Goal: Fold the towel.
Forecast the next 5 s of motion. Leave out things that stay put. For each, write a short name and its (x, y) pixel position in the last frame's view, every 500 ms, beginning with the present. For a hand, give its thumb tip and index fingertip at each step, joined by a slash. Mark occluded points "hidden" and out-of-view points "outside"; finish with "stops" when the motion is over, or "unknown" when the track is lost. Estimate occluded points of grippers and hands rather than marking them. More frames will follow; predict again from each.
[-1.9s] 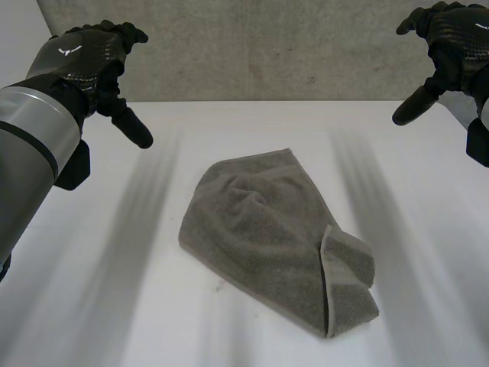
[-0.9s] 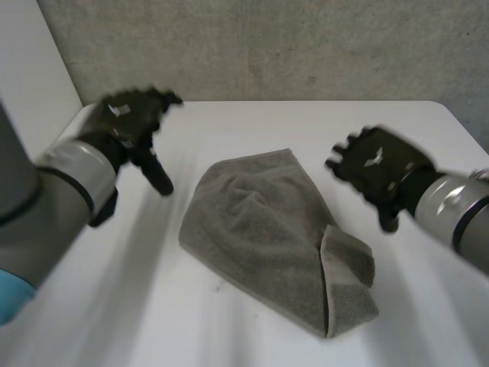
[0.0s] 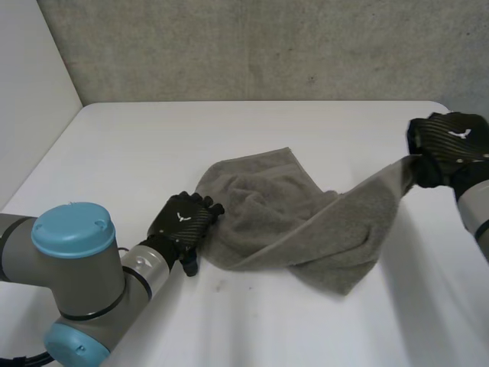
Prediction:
gray towel: (296, 222) (315, 219) (315, 220) (333, 203) (368, 163) (367, 179) (351, 136) (345, 169) (295, 230) (277, 94) (248, 187)
left robot hand: (192, 273)/(222, 210) (198, 257)/(220, 211) (202, 248)/(224, 207) (179, 176)/(199, 141) (108, 80)/(131, 43) (224, 256)/(245, 185) (255, 264)/(258, 193) (162, 171)/(172, 146) (141, 201)/(156, 182) outside (149, 239)/(157, 214)
right robot hand: (419, 182)/(413, 153) (456, 184)/(448, 157) (450, 193)/(440, 167) (454, 176)/(445, 151) outside (461, 107)/(443, 79) outside outside (393, 196)/(368, 167) outside (378, 236)/(351, 196)

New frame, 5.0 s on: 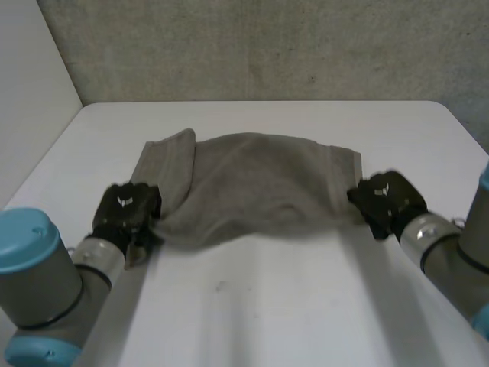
gray towel: (248, 187) (256, 190) (264, 188) (269, 200) (267, 211) (257, 207) (254, 207) (254, 209) (296, 214) (299, 219) (254, 221)
left robot hand: (149, 239)/(157, 214) (141, 233)/(153, 200) (138, 244)/(149, 212) (101, 254)/(124, 207) (106, 239)/(131, 195) (132, 199)/(152, 167) (122, 201)/(144, 142) (131, 216)/(141, 141) (135, 221)/(141, 143) stops
right robot hand: (378, 236)/(351, 196) (421, 231)/(404, 196) (442, 219)/(432, 191) (469, 240)/(438, 199) (453, 219)/(421, 180) (404, 168)/(386, 138) (409, 174)/(390, 120) (415, 222)/(397, 175) outside outside (202, 239)/(172, 202)

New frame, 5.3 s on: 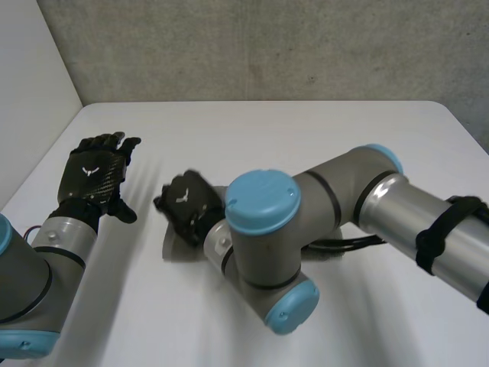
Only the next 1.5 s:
gray towel: (252, 222) (252, 222) (262, 223) (302, 229)
left robot hand: (133, 219)/(138, 141) (138, 225)/(145, 146) (151, 219)/(158, 137) (180, 188)/(186, 93)
right robot hand: (191, 243)/(157, 203) (288, 228)/(254, 182) (345, 244)/(321, 205) (388, 218)/(361, 182)

